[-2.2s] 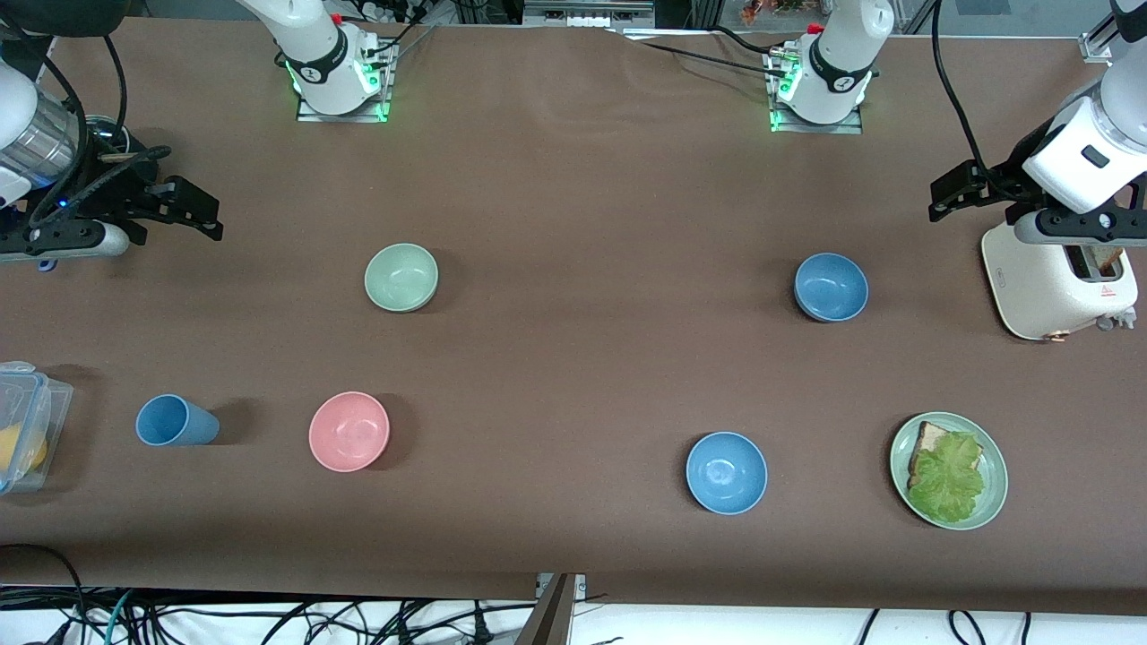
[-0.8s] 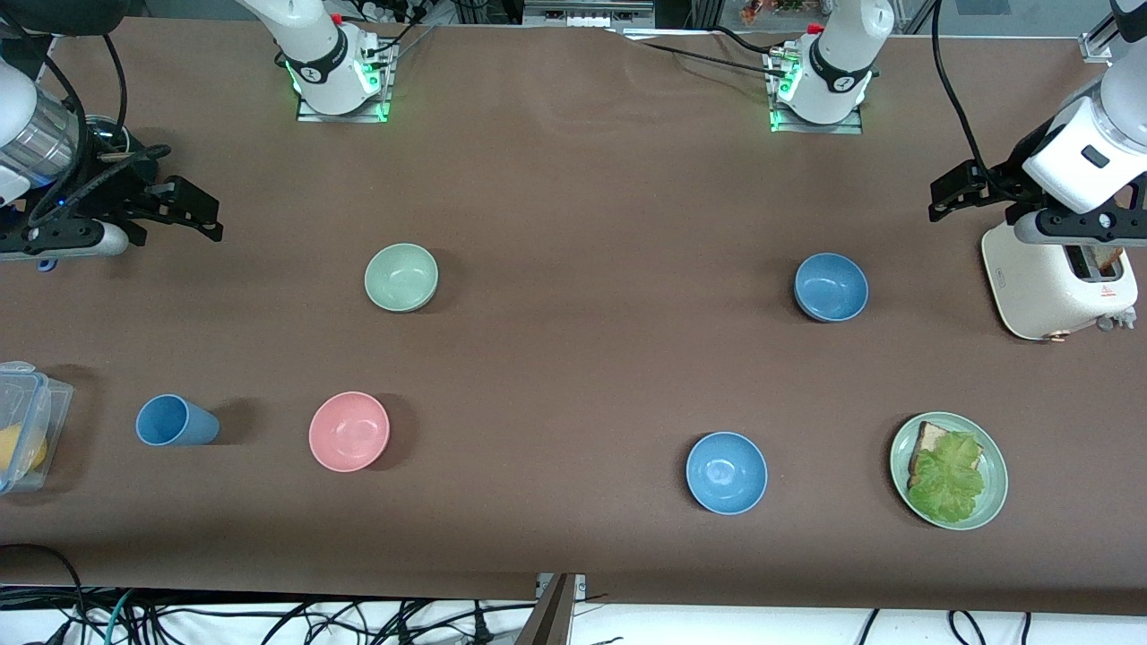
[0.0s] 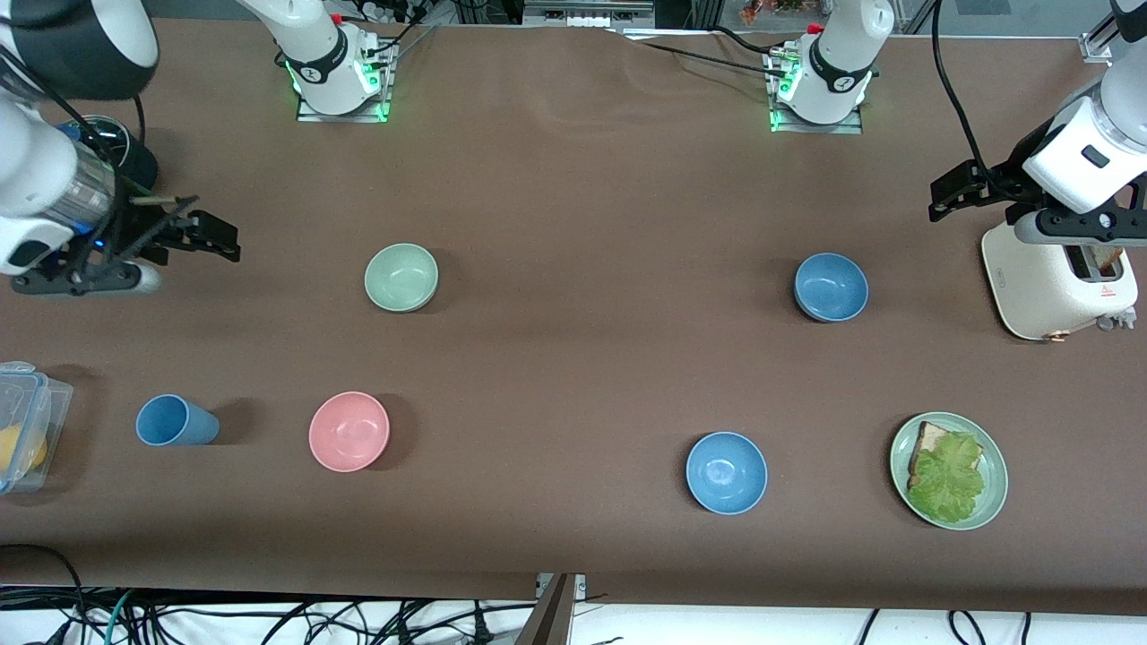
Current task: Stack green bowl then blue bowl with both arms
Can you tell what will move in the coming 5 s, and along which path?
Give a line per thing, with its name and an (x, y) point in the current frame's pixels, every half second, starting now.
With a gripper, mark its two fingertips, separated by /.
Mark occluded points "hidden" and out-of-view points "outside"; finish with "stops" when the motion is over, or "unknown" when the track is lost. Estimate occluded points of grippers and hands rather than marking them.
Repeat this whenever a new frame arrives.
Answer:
green bowl: (401, 278) (401, 278) (401, 278) (401, 278) (412, 280) (456, 290) (556, 298) (602, 298) stops
robot's left gripper: (934, 214)/(1004, 216) (934, 214)/(1004, 216) (934, 214)/(1004, 216) (934, 212)/(1004, 214) (935, 212)/(1005, 214) (935, 212)/(1005, 214) (935, 212)/(1005, 213) (935, 212)/(1005, 213) (935, 212)/(1005, 213) (931, 211)/(998, 214) (910, 264)/(966, 267)
robot's right gripper: (171, 260)/(237, 256) (206, 259)/(268, 254) (296, 287)/(347, 282) (345, 294)/(389, 291) (374, 291)/(392, 291) (417, 291)/(420, 291) (525, 292)/(528, 292) (573, 291)/(575, 292) (552, 298)/(583, 308) (367, 320)/(426, 327) (186, 260)/(249, 259)

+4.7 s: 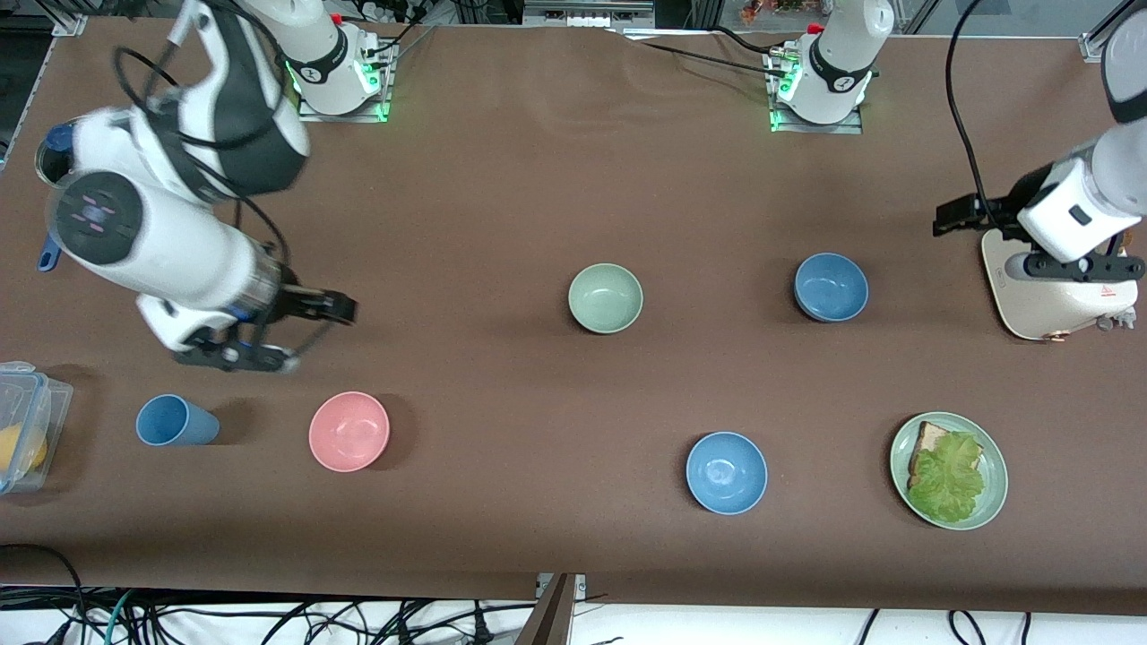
blue bowl: (832, 287) (832, 287) (832, 287) (833, 286) (835, 285) (813, 272) (683, 271) (614, 283) (606, 288) stops
robot's left gripper: (937, 229)/(1001, 231) (885, 273)/(937, 276) (852, 281)/(899, 285) (846, 287)/(868, 289) (863, 295)/(866, 295) (847, 281)/(850, 281) (716, 271)/(718, 271) (641, 280)/(644, 279) (639, 285)/(641, 285) (629, 288)/(658, 283) (700, 299)/(754, 286)
robot's right gripper: (286, 312)/(347, 318) (148, 237)/(211, 233) (119, 232)/(187, 227) (130, 237)/(198, 232) stops

